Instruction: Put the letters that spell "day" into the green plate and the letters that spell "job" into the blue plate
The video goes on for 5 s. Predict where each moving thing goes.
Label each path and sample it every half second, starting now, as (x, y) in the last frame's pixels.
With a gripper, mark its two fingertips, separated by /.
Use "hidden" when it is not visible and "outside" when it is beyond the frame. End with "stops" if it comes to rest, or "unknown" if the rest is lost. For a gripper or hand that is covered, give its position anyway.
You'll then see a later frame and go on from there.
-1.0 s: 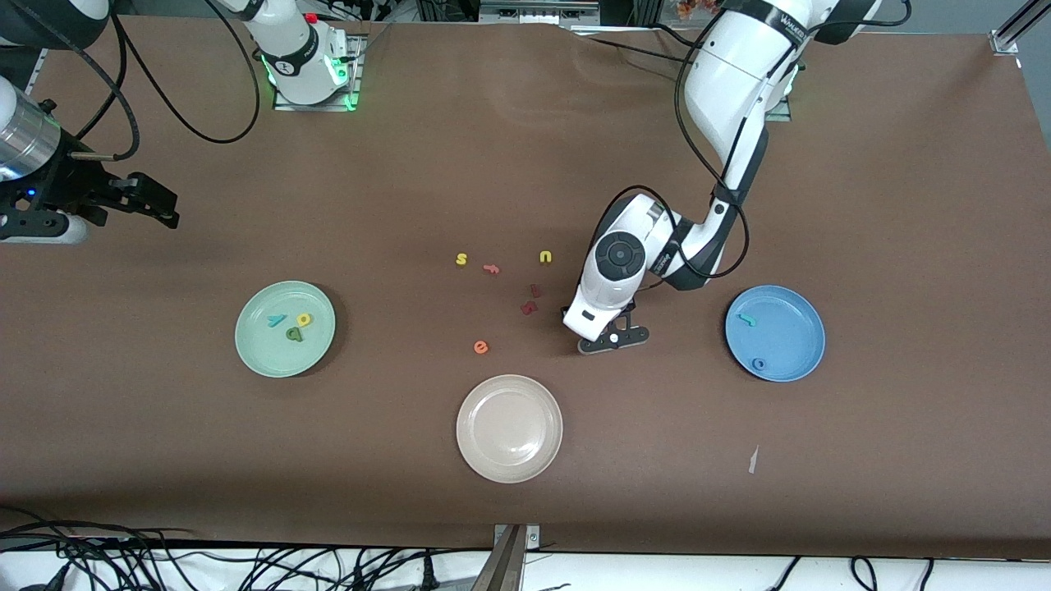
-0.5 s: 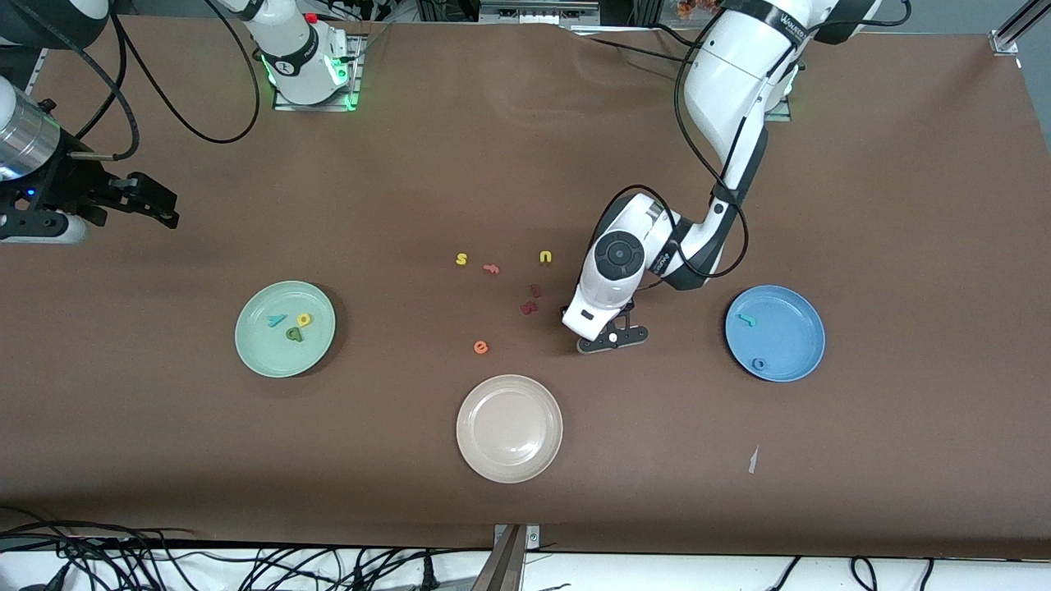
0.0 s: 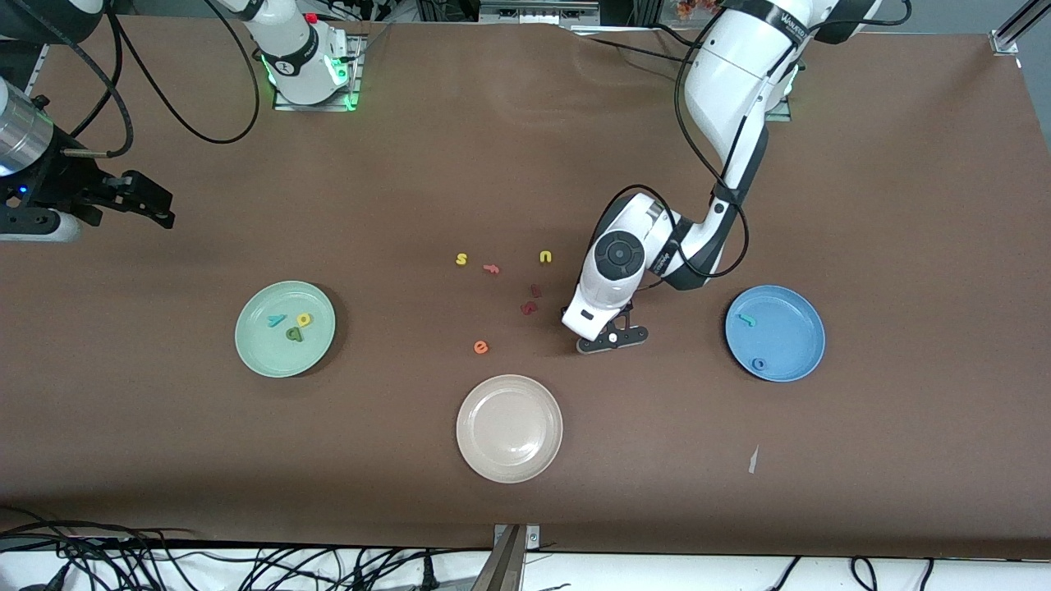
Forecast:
robot's left gripper: (583, 322)/(597, 319) (584, 322)/(596, 320) (598, 323)/(611, 321) (673, 346)/(687, 349) (742, 355)/(755, 361) (739, 345)/(772, 361) (757, 336)/(807, 354) (808, 292)/(868, 304) (820, 270)/(879, 280) (849, 244)/(911, 252) (847, 227)/(909, 231)

